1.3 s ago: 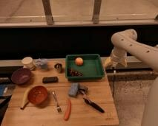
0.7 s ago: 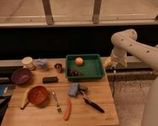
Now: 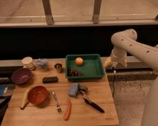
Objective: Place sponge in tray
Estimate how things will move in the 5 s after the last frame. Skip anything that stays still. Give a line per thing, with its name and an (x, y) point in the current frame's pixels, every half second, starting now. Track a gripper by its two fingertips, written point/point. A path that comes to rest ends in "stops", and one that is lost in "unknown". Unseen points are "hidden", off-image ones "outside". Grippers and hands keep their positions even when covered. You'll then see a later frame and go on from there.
robot's right gripper: (105, 67)/(122, 66) (105, 67)/(122, 66) (98, 70)/(115, 68) (85, 73)/(101, 70) (80, 74)/(95, 70) (76, 78)/(91, 73) (70, 83)/(84, 77) (68, 85)/(82, 78) (67, 87)/(81, 80) (68, 88)/(81, 83) (69, 91)/(79, 86)

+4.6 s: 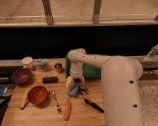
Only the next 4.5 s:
blue sponge: (74, 90) (74, 90) (72, 91) (72, 91) (74, 87) (78, 73) (83, 61) (86, 61) (89, 65) (90, 65)
robot's right gripper: (68, 88)/(81, 83) (69, 90)/(78, 87) (72, 88)/(73, 87) (72, 87)/(73, 87) (74, 81)/(75, 81) (79, 70)/(80, 69) (85, 56)/(86, 56) (93, 57)/(94, 57) (90, 62)/(95, 64) (87, 62)/(99, 65)

